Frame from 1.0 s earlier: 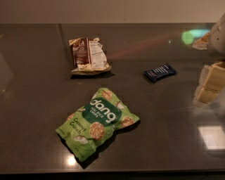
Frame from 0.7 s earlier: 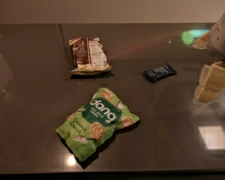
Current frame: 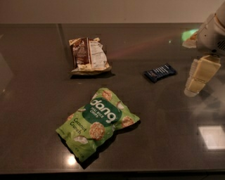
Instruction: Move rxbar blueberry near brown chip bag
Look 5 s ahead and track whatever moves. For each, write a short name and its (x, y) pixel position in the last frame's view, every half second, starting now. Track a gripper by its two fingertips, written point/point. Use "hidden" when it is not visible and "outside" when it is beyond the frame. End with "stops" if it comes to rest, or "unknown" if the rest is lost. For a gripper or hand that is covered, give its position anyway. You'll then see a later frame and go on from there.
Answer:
dark blue blueberry RXBAR: (160, 73) (160, 73) (160, 73) (160, 73) (160, 73) (160, 73) (160, 73) (158, 72) (153, 69) (139, 61) (131, 58)
robot gripper with yellow fingers: (183, 45)/(189, 95) (174, 47)/(183, 89) (168, 49)/(179, 86) (163, 53)/(175, 86) (160, 58)/(171, 85) (157, 64)/(166, 83) (156, 67)/(162, 80) (154, 68)/(159, 76) (148, 64)/(154, 72) (135, 56)/(139, 64) (127, 53)/(131, 62)

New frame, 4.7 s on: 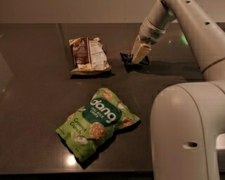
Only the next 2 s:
dark blue blueberry RXBAR: (135, 59) (128, 58) (126, 57) (125, 58) (124, 65)
robot gripper with yellow fingers: (131, 54)/(135, 63) (125, 53)/(128, 61) (122, 52)/(125, 60) (122, 48)/(126, 60) (122, 37)/(129, 65)

